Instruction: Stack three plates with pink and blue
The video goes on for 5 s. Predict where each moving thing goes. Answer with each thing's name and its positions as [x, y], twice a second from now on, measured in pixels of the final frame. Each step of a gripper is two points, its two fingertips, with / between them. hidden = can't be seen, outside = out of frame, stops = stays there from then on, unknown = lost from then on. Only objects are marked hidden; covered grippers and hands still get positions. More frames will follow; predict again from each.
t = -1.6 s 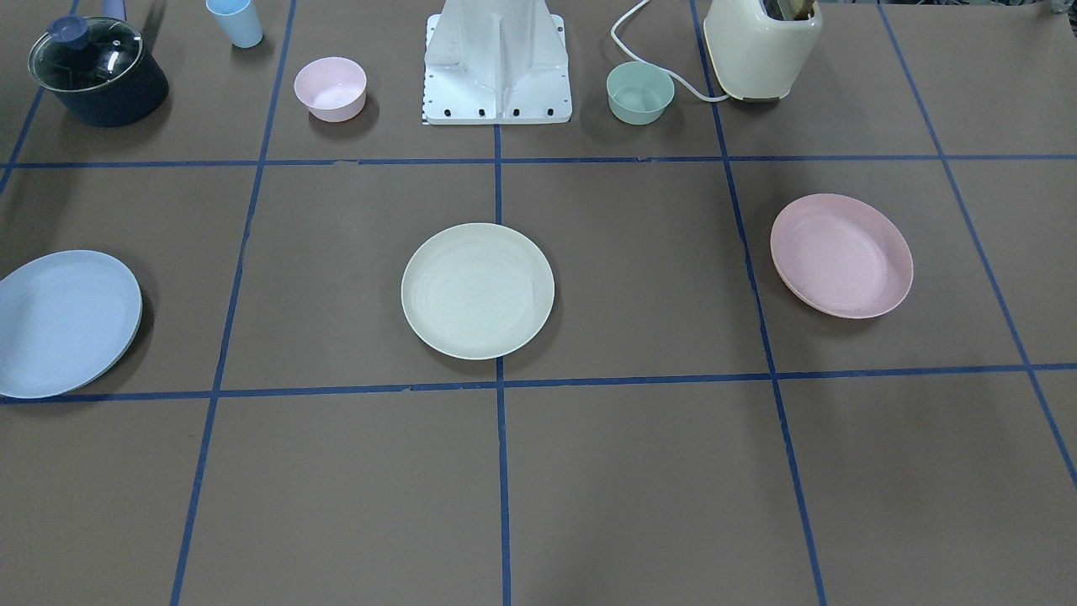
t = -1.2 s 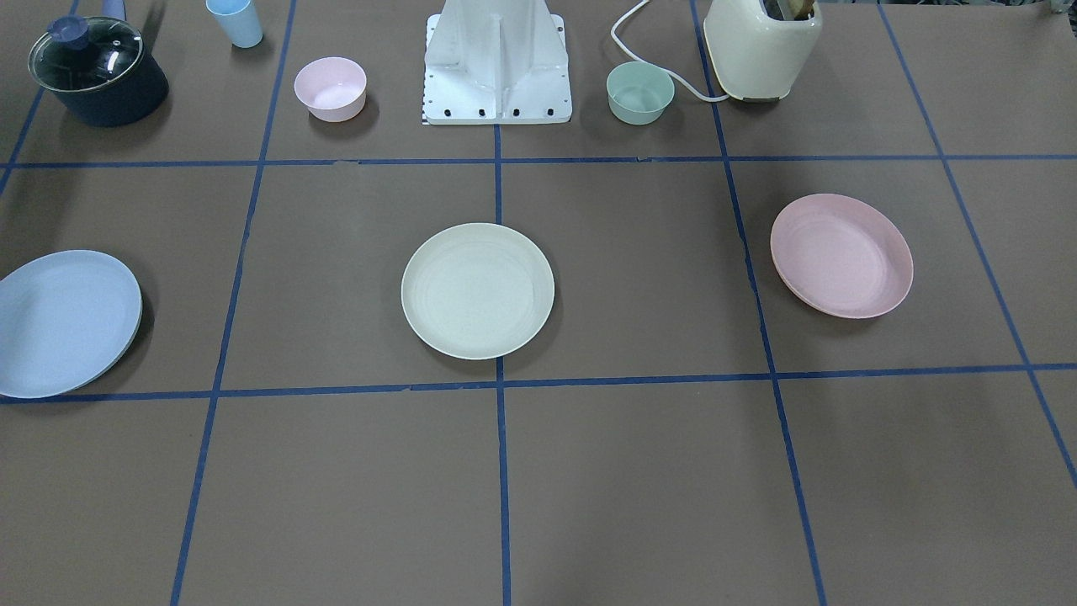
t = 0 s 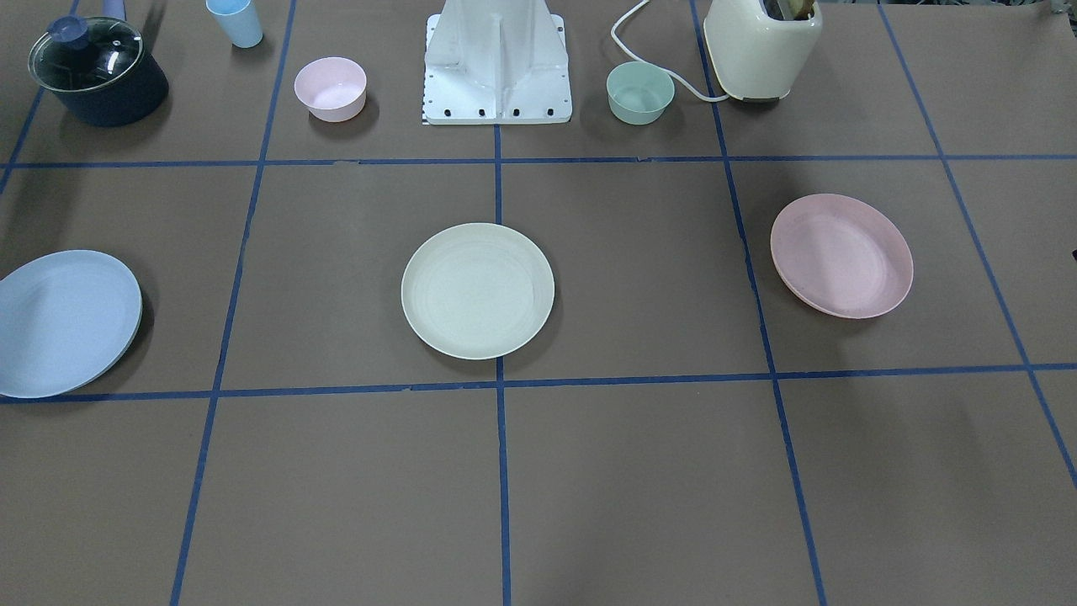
pink plate: [841, 256] [841, 256] [841, 256] [840, 254] [837, 249] [834, 243] [803, 242] [766, 242] [736, 241] [677, 246] [617, 252]
blue plate: [57, 323] [57, 323] [57, 323] [57, 323] [57, 323] [57, 323] [57, 323] [57, 323] [57, 323] [67, 310] [77, 296]
robot's left gripper: outside/[1075, 261] [1024, 256]/[978, 249] [939, 253]/[898, 251] [906, 263]/[875, 262] [891, 259]/[887, 258] [891, 243]/[889, 242] [881, 236]/[878, 235] [837, 230]/[835, 230] [810, 229]/[807, 229] [769, 241]/[766, 241] [722, 243]/[720, 244]
robot's right gripper: outside outside outside outside outside outside outside outside [15, 307]/outside [6, 310]/outside [6, 299]/[1, 300]

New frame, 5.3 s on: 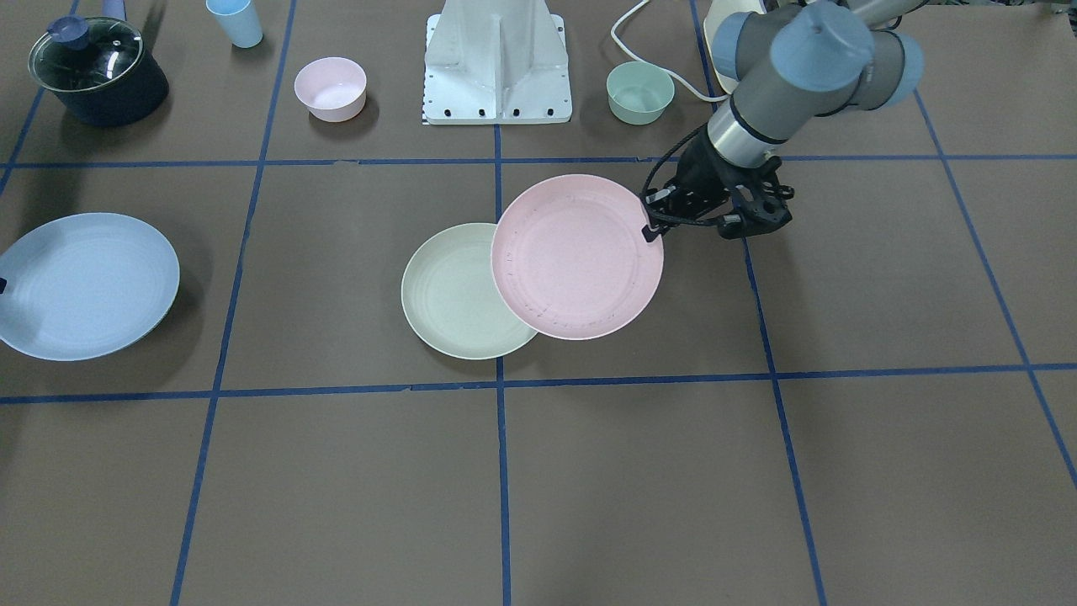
pink plate: [577, 256] [546, 264] [515, 272] [488, 280] [485, 283] stops
blue plate: [84, 286] [92, 281] [100, 277] [116, 274] [187, 284] [257, 294] [325, 300] [384, 294] [442, 288] [479, 285] [478, 285]
robot's left gripper: [652, 237]/[649, 237] [596, 245]/[593, 245] [574, 257]/[571, 258] [558, 266]/[555, 266] [556, 274]/[550, 274] [575, 255]/[528, 254] [633, 263]/[579, 257] [678, 256]/[619, 243] [685, 256]/[625, 243] [686, 257]/[626, 244] [706, 264]/[646, 251]
robot's right gripper: [2, 287]/outside [17, 271]/[15, 271] [25, 265]/[23, 266] [29, 268]/[27, 268] [49, 266]/[46, 267] [102, 278]/[100, 278] [276, 287]/[273, 287] [385, 271]/[382, 271] [399, 268]/[397, 268] [415, 272]/[395, 272] [386, 286]/[329, 281]

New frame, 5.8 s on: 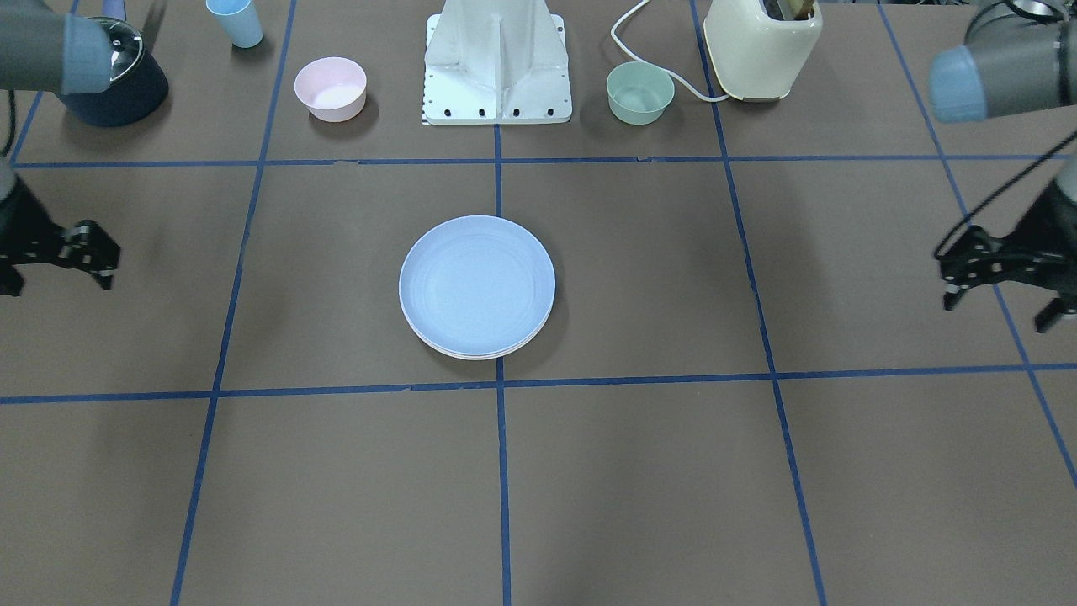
robot's left gripper: [1033, 328]/[949, 306] outside outside outside outside outside stops
robot's right gripper: [104, 283]/[21, 289] outside outside outside outside outside outside outside outside outside outside

